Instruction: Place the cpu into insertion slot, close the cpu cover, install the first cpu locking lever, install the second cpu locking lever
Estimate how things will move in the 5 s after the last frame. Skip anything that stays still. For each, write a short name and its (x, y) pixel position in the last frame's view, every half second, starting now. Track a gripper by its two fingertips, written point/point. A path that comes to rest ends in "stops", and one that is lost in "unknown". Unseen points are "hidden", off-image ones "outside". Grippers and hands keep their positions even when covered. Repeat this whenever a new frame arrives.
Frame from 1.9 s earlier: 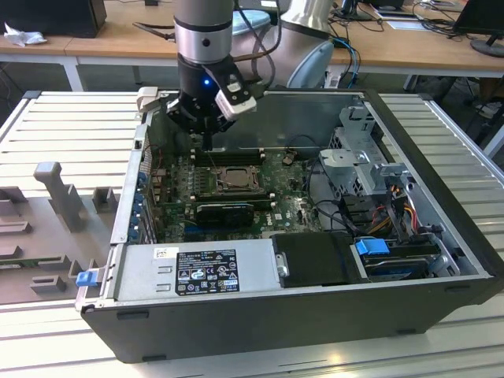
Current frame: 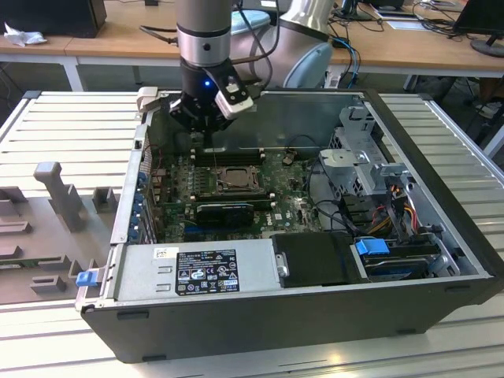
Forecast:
first metal CPU locking lever: (214, 158) (219, 158) (224, 159) (229, 160) (233, 161) stops
gripper: (209, 146)/(209, 146) (222, 147)/(222, 147) (230, 146)/(229, 146) (230, 149)/(230, 149) (230, 151)/(230, 151) (230, 152)/(230, 152) (231, 151)/(231, 151) (233, 153)/(233, 153) (236, 153)/(235, 154) (238, 155)/(237, 155) (239, 157)/(239, 157)

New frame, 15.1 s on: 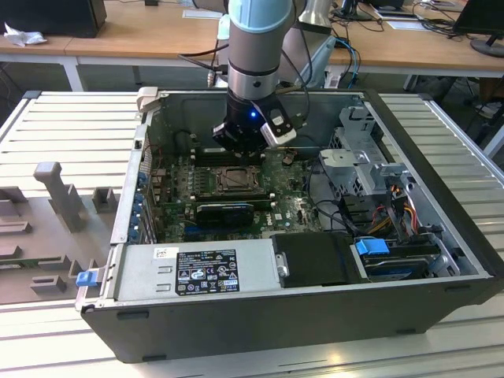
gripper: (244, 165)/(244, 165) (244, 167)/(244, 167) (244, 167)/(244, 167) (245, 164)/(245, 164) (246, 165)/(245, 165) (246, 160)/(246, 160) (247, 166)/(247, 166) (245, 171)/(245, 171) (245, 177)/(245, 177) (242, 181)/(242, 181) (238, 182)/(238, 182)

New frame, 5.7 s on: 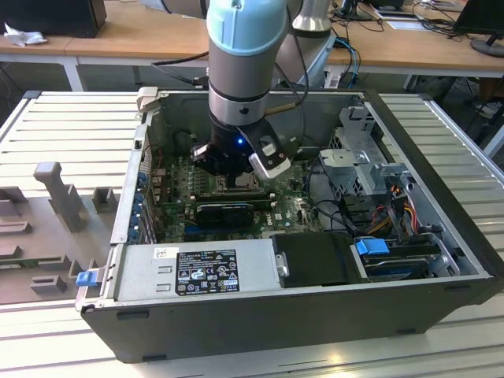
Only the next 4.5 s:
gripper: (230, 185)/(230, 185) (226, 189)/(226, 189) (221, 192)/(221, 193) (218, 195)/(217, 195) (217, 196)/(216, 196) (216, 196)/(216, 196) (216, 195)/(215, 195) (215, 193)/(215, 193) (214, 192)/(214, 193) (214, 187)/(214, 187)

